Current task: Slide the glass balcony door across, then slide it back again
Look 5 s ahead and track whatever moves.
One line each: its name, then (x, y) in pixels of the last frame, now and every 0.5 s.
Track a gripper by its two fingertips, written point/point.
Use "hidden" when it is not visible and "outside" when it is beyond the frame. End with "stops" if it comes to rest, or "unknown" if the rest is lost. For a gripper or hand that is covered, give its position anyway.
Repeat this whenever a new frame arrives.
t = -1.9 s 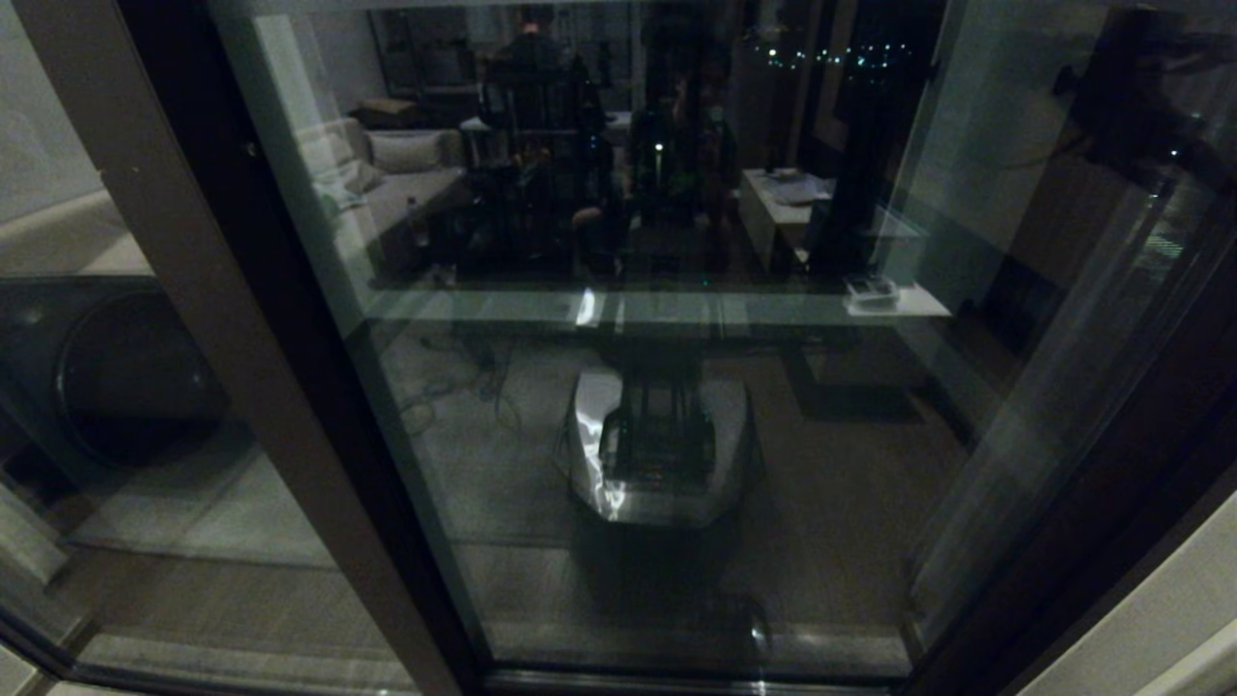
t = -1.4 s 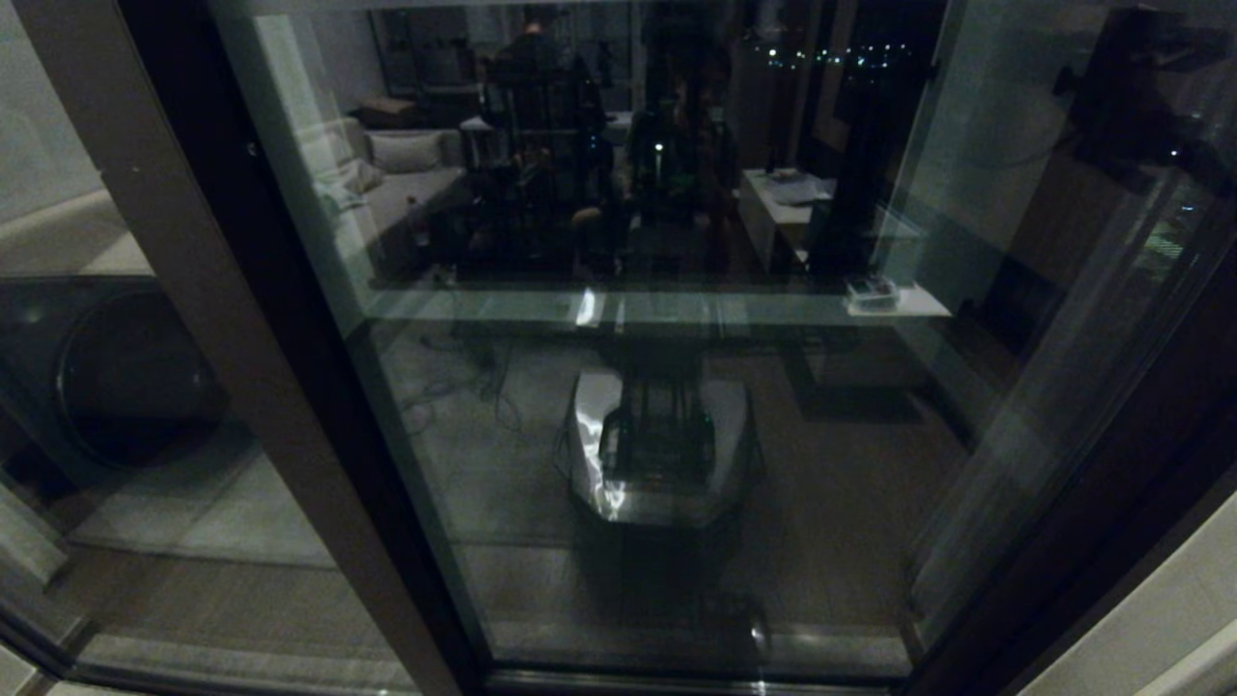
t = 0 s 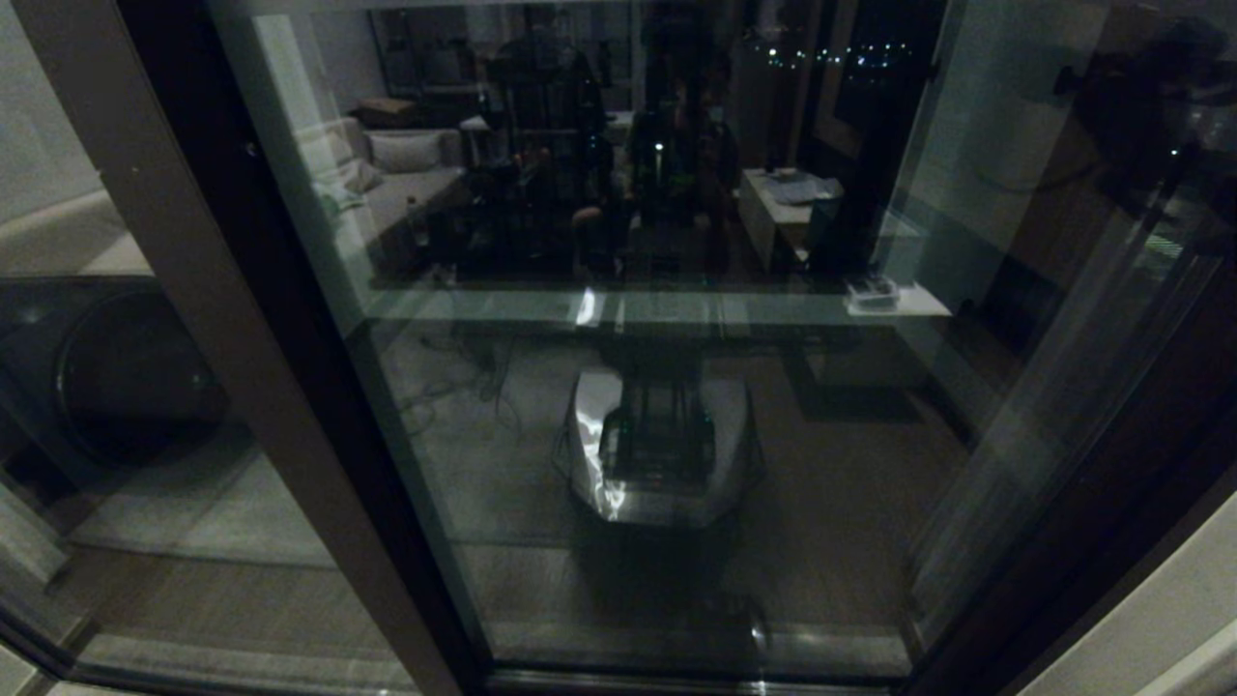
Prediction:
robot's right gripper: (1235, 229)/outside outside outside outside (1229, 236)/(1232, 236) (1213, 233)/(1217, 233) (1230, 234)/(1233, 234) outside (1233, 240)/(1235, 240) (1219, 235)/(1222, 235) (1205, 232)/(1208, 233)

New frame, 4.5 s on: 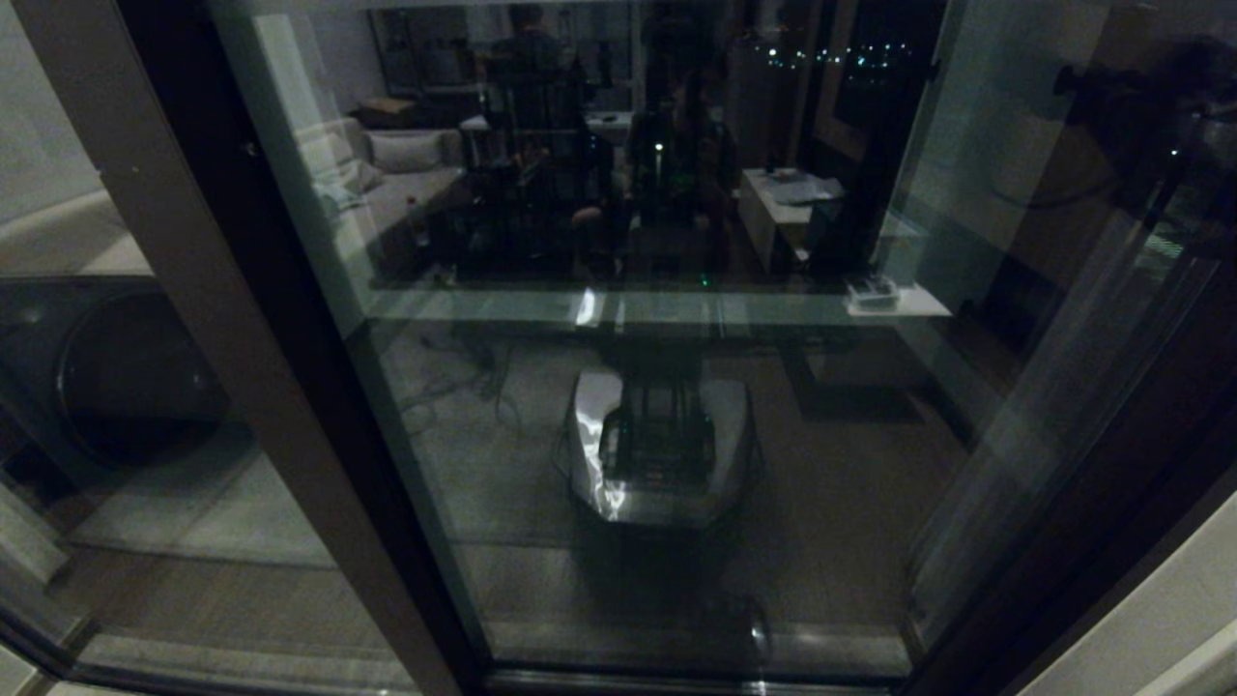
dark-framed sliding glass door: (700, 329) (698, 329) (694, 329) (682, 329) (669, 329) stops
robot's right gripper: (1221, 235)/(1224, 235) (1205, 233)/(1209, 233) (1192, 234)/(1195, 235) (1181, 236)/(1184, 236) (1172, 239)/(1175, 239) (1161, 239)/(1164, 239) (1218, 222)/(1222, 222) outside outside outside (1232, 219)/(1235, 219)

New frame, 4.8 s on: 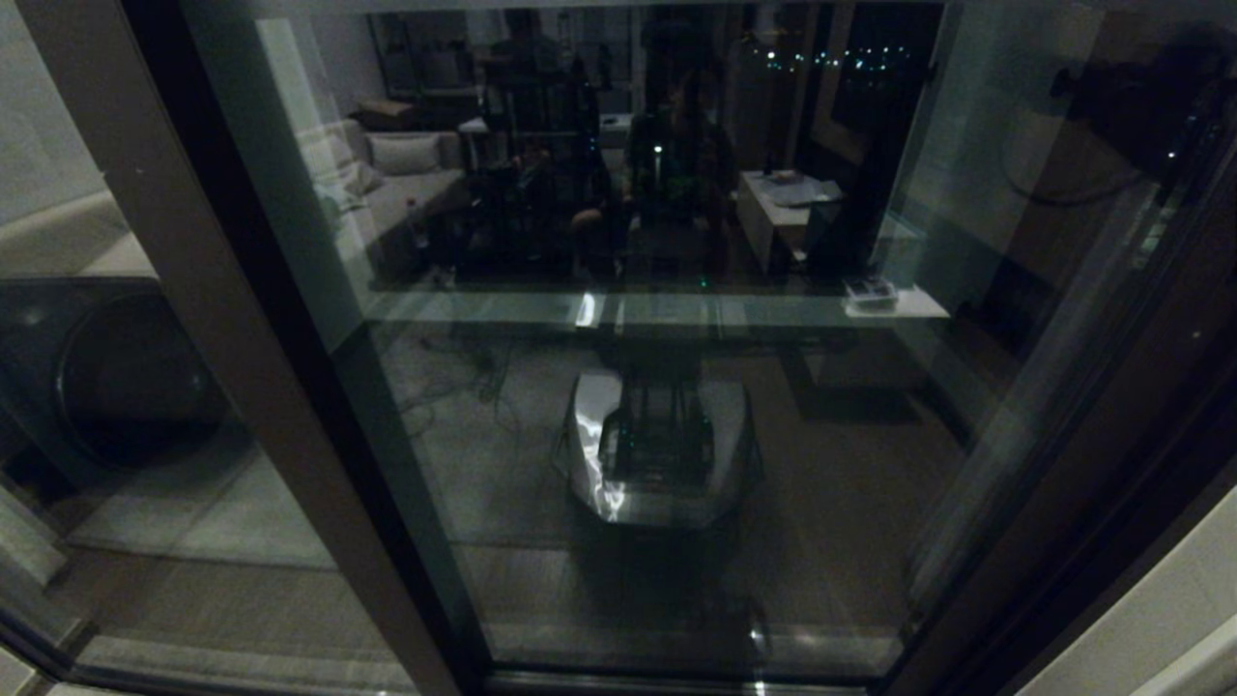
dark-framed sliding glass door: (663, 329) (657, 329) (651, 329) (640, 329) (613, 329) (588, 329) (570, 329) (556, 329) stops
robot's right gripper: outside (1216, 221)/(1220, 222) (1198, 227)/(1202, 227) (1183, 228)/(1187, 228) (1156, 234)/(1159, 234) (1128, 230)/(1131, 230) (1089, 236)/(1092, 237) (1077, 237)/(1080, 238) (1136, 229)/(1139, 229) (1225, 216)/(1229, 216) (1133, 211)/(1136, 212)

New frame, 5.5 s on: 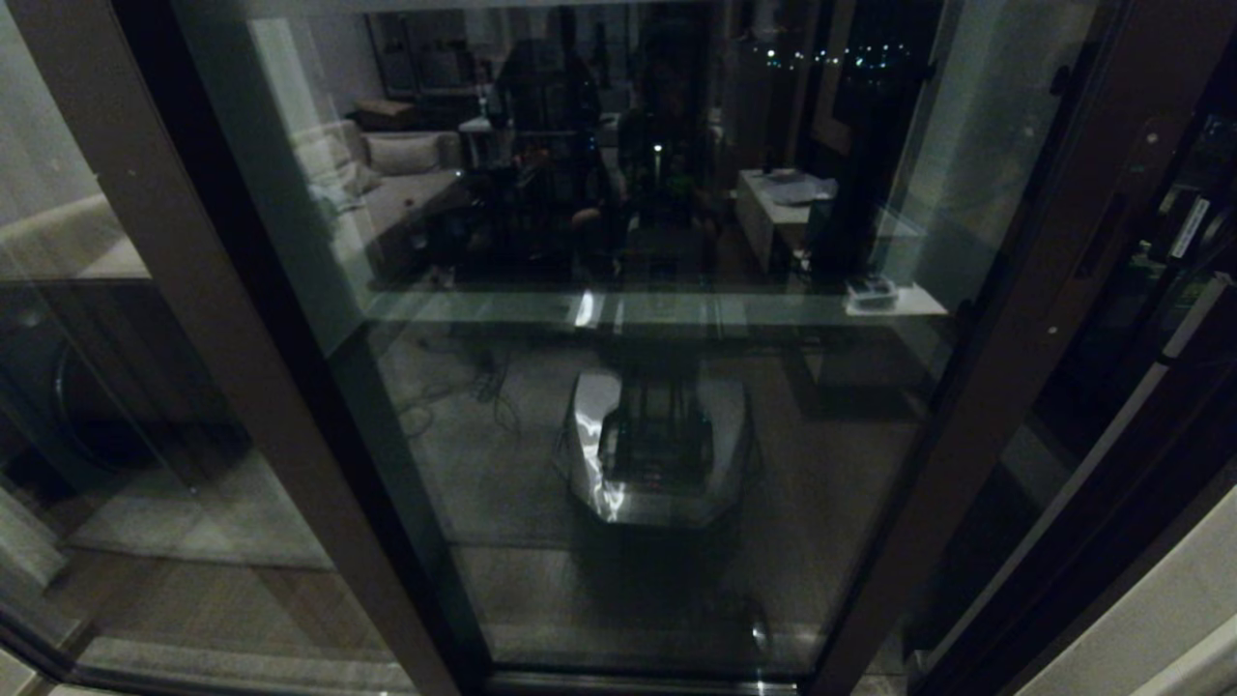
dark-framed sliding glass door: (547, 329) (525, 329) (489, 329) (468, 329) (457, 329) (443, 329) (414, 329) (383, 329) (364, 329) stops
robot's right gripper: (1060, 209)/(1063, 210) (1025, 210)/(1027, 211) (1013, 204)/(1016, 204) (1004, 158)/(1007, 158) (961, 153)/(964, 154) (932, 151)/(935, 152) (889, 157)/(892, 157) (840, 166)/(843, 166) (796, 183)/(799, 183) (800, 182)/(803, 182) (1018, 179)/(1021, 179)

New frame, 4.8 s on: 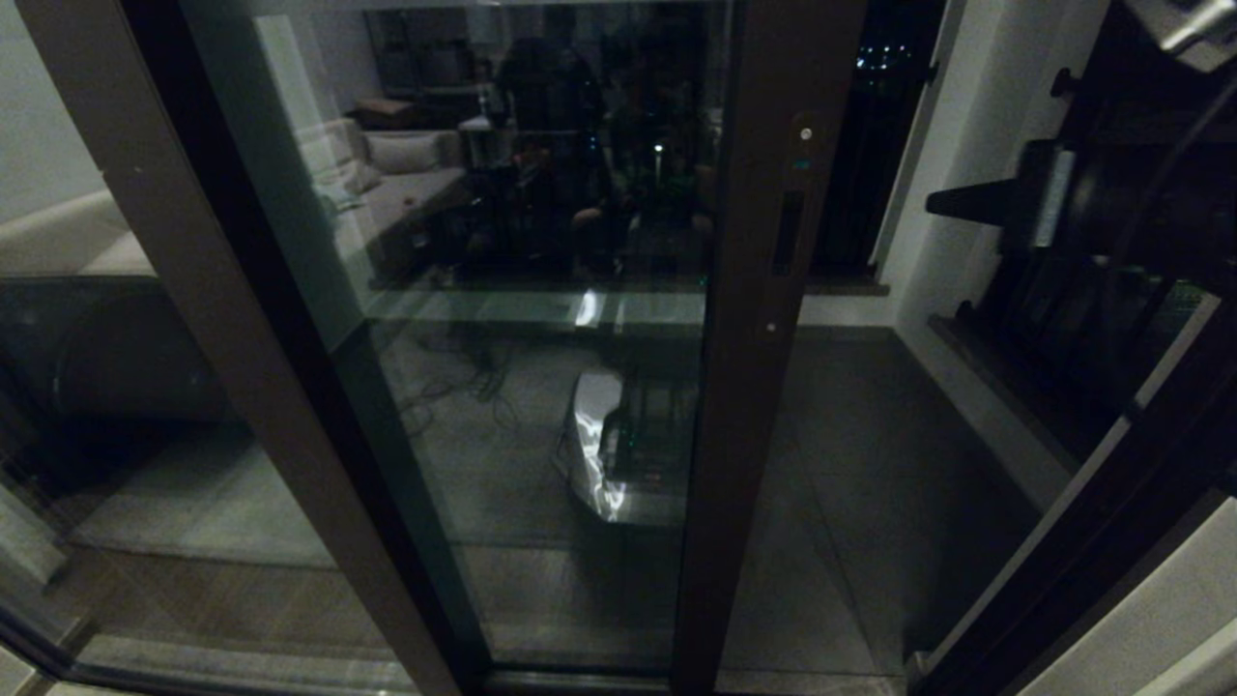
robot's left gripper: outside outside outside outside outside outside outside outside (115, 174)/(119, 173) (515, 30)/(520, 28) (771, 141)/(776, 141)
robot's right gripper: (882, 177)/(885, 177) outside outside outside outside stops

